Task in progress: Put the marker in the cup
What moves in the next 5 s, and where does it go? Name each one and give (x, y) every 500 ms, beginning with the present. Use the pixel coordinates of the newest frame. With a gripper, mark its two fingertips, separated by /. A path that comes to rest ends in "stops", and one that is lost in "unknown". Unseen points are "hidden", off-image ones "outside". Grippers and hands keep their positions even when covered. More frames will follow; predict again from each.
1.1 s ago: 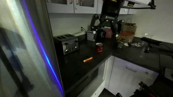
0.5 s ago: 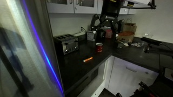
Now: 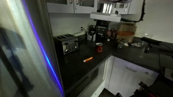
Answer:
orange marker: (88, 60) (88, 60) (88, 60) (88, 60) (88, 60) (88, 59) (88, 58) (95, 50) (97, 46) (99, 42) (101, 40)
gripper: (105, 44)/(92, 41) (98, 52)/(89, 49) (96, 56)/(88, 53) (93, 58)/(87, 55) (93, 58)/(87, 55) (93, 59)/(90, 57) (91, 57)/(90, 56) (98, 47)/(97, 47) (100, 41)/(99, 41) (101, 37)/(100, 37) (103, 35)/(102, 35)

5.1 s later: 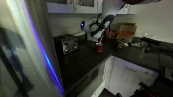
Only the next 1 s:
orange marker: (101, 40) (101, 43) (100, 45)
gripper: (103, 36)/(102, 35) (102, 38)/(101, 38) (100, 39)/(97, 38)

